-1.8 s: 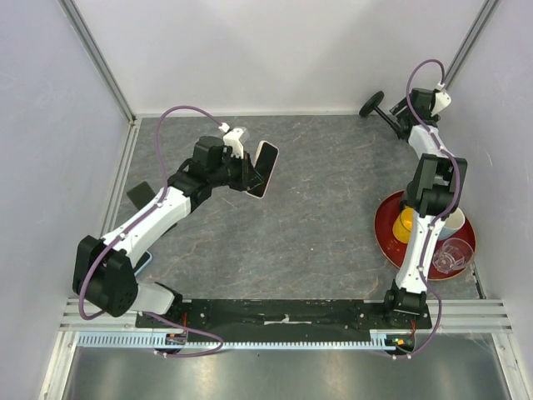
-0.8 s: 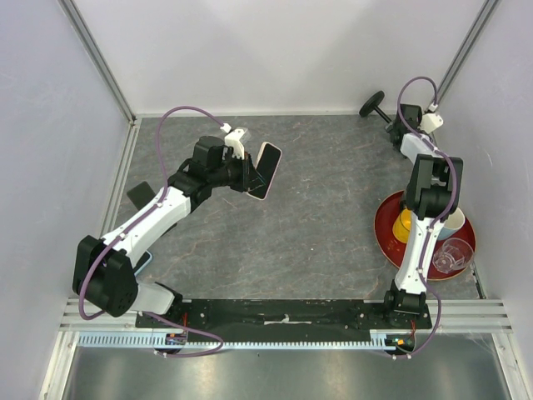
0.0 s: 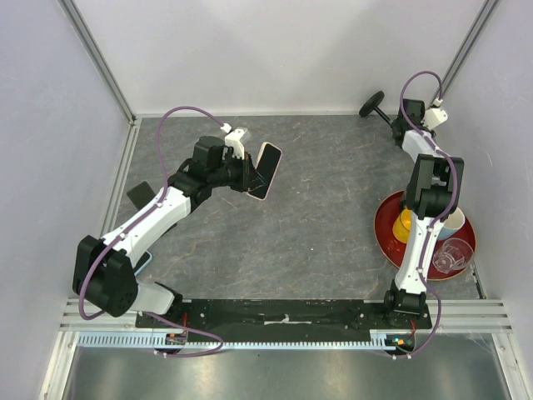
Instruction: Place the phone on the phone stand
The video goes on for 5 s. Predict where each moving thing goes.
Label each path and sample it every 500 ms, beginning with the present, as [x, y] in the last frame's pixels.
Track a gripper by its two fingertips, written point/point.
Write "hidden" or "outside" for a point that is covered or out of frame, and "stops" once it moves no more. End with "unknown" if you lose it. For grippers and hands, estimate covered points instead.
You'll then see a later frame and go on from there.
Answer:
pink-cased phone: [265, 171] [265, 171] [266, 172] [266, 172] [259, 165] [216, 145] [196, 142] [198, 140] [201, 140] stops
black round-base phone stand: [385, 115] [385, 115] [385, 115] [385, 115] [350, 125] [294, 168] [263, 216] [254, 230] [252, 229] [257, 220] [257, 222]
robot's left gripper: [264, 181]/[265, 181] [264, 181]/[265, 181] [265, 182]/[265, 182] [265, 182]/[265, 182] [260, 176]/[260, 177] [208, 151]/[209, 151] [202, 150]/[202, 150] [204, 149]/[204, 149] stops
robot's right gripper: [402, 126]/[413, 142] [402, 128]/[410, 141] [400, 132]/[406, 142] [400, 132]/[406, 140] [378, 125]/[388, 129] [301, 159]/[311, 152] [265, 211]/[268, 204] [260, 221]/[264, 212] [255, 219]/[260, 209] [259, 200]/[262, 191] [253, 223]/[258, 204]

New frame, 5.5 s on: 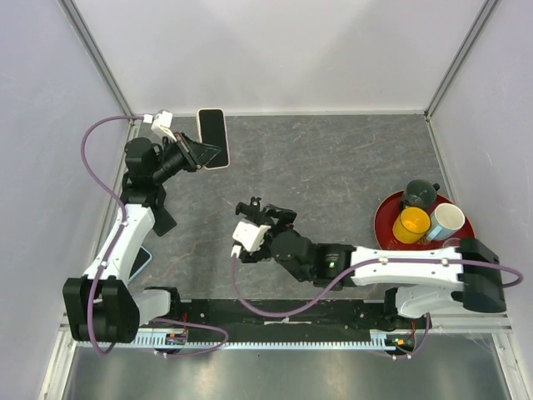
pink-cased phone: [213, 138] [255, 156] [270, 174] [270, 177] [272, 179] [284, 184] [305, 190] [309, 197] [297, 206] [276, 218] [256, 229]
robot's left gripper: [218, 148]/[218, 147] [256, 167]/[256, 167] [269, 187]/[269, 187] [271, 189]/[271, 190] [271, 190]/[271, 191] [262, 168]/[265, 176] [237, 198]/[244, 203] [236, 207]/[244, 212] [237, 208]/[240, 210] stops
robot's right gripper: [254, 233]/[268, 205] [275, 183]/[299, 167] [281, 182]/[291, 163] [273, 172]/[276, 162] [271, 171]/[271, 169] [296, 175]/[298, 173] [312, 184]/[314, 182] [314, 192]/[315, 190] [298, 202]/[300, 200] [279, 218]/[280, 216] [252, 227]/[252, 224]

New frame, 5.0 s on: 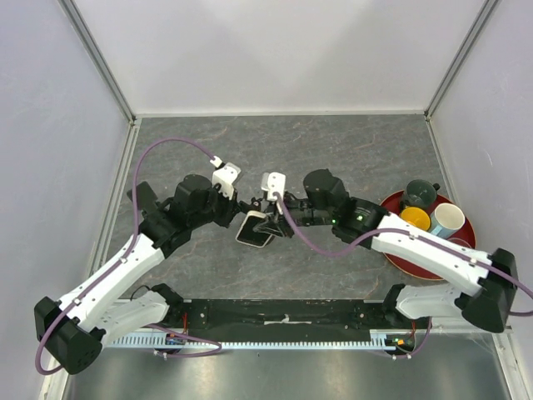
pink-cased phone: [257, 229] [238, 232] [239, 227] [245, 220] [249, 217] [252, 214] [254, 215] [252, 223] [269, 224] [310, 216] [305, 221]
robot's left gripper: [239, 206]/[240, 207] [238, 207]/[239, 207] [240, 205]/[240, 206] [244, 210]/[244, 210] [244, 210]/[244, 210] [247, 205]/[247, 206] [244, 210]/[244, 210] [244, 216]/[244, 216] [240, 210]/[244, 214] [238, 202]/[247, 207] [245, 199]/[253, 203]
robot's right gripper: [254, 227]/[255, 224] [233, 231]/[232, 228] [234, 228]/[233, 225] [248, 216]/[246, 214] [248, 216]/[247, 213] [252, 211]/[251, 208] [253, 215]/[252, 212] [250, 221]/[248, 219] [254, 224]/[253, 221] [317, 211]/[319, 208] [309, 215]/[311, 213]

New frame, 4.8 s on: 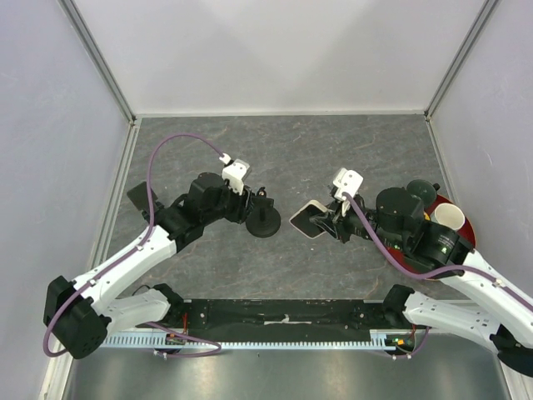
pink-cased phone: [311, 219] [292, 225] [263, 237] [251, 242] [248, 240] [248, 235] [252, 230] [251, 223] [240, 226] [236, 228] [248, 209]
black round-base phone stand: [262, 214] [264, 216] [269, 229] [270, 233] [270, 234] [270, 237] [268, 234] [256, 229] [250, 230] [248, 231] [260, 217]
robot's left gripper: [244, 200]/[254, 205] [250, 199]/[250, 199] [255, 214]/[255, 214] [255, 215]/[255, 215] [257, 219]/[257, 219] [256, 219]/[256, 219] [250, 216]/[250, 216] [236, 211]/[236, 211] [226, 213]/[226, 213] [223, 217]/[223, 217] [213, 215]/[220, 216]
robot's right gripper: [311, 216]/[313, 213] [296, 219]/[297, 217] [263, 240]/[262, 236] [250, 240]/[249, 237] [237, 239]/[236, 236] [247, 234]/[246, 232] [252, 228]/[252, 226] [256, 215]/[259, 213] [242, 216]/[245, 214] [239, 216]/[241, 214] [254, 197]/[256, 195]

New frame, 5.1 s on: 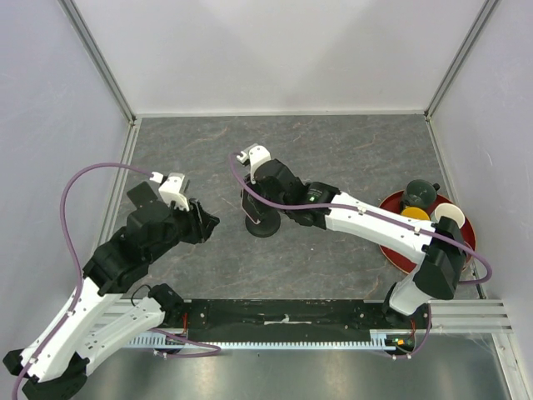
pink-cased phone: [251, 205] [261, 203] [261, 202] [265, 193] [308, 144] [315, 138] [269, 142] [267, 141] [264, 143] [259, 146] [258, 144]
black round-base phone stand: [262, 214] [262, 214] [262, 214] [267, 208] [306, 161] [311, 154] [266, 160] stops
robot's left gripper: [209, 216]/[218, 218] [219, 215]/[229, 217] [228, 215]/[237, 219] [230, 219]/[239, 223] [239, 214]/[247, 219] [256, 216]/[262, 220] [256, 214]/[262, 218] [255, 213]/[262, 217] [250, 208]/[257, 211] [232, 192]/[240, 192] [236, 197]/[243, 198]
robot's right gripper: [254, 196]/[256, 194] [265, 207]/[280, 195] [266, 208]/[272, 197] [271, 195]/[272, 193] [317, 144]/[318, 142] [322, 137]/[322, 136] [276, 141]/[276, 140] [272, 142]/[273, 139] [267, 137]/[279, 120] [252, 139]/[278, 134] [254, 136]/[267, 130]

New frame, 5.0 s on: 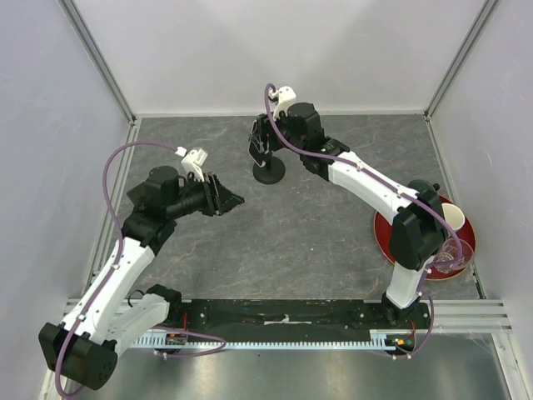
pink-cased phone: [258, 144] [261, 143] [263, 142] [263, 142] [263, 142] [266, 145] [269, 146] [271, 141] [274, 134] stops
robot's left gripper: [235, 197]/[243, 198] [240, 171]/[250, 170] [246, 138]/[258, 144] [251, 130]/[260, 142] [260, 121]/[263, 131] [266, 131]/[266, 136] [266, 139]/[266, 140] [268, 128]/[269, 129] [270, 117]/[272, 123] [247, 112]/[255, 124] [180, 153]/[201, 148]
robot's right gripper: [253, 136]/[268, 129] [262, 132]/[279, 118] [287, 152]/[309, 139] [300, 177]/[322, 164] [302, 182]/[323, 168] [302, 183]/[323, 170] [302, 184]/[323, 170] [302, 184]/[323, 170] [302, 184]/[323, 170] [302, 186]/[323, 172] [302, 192]/[323, 182]

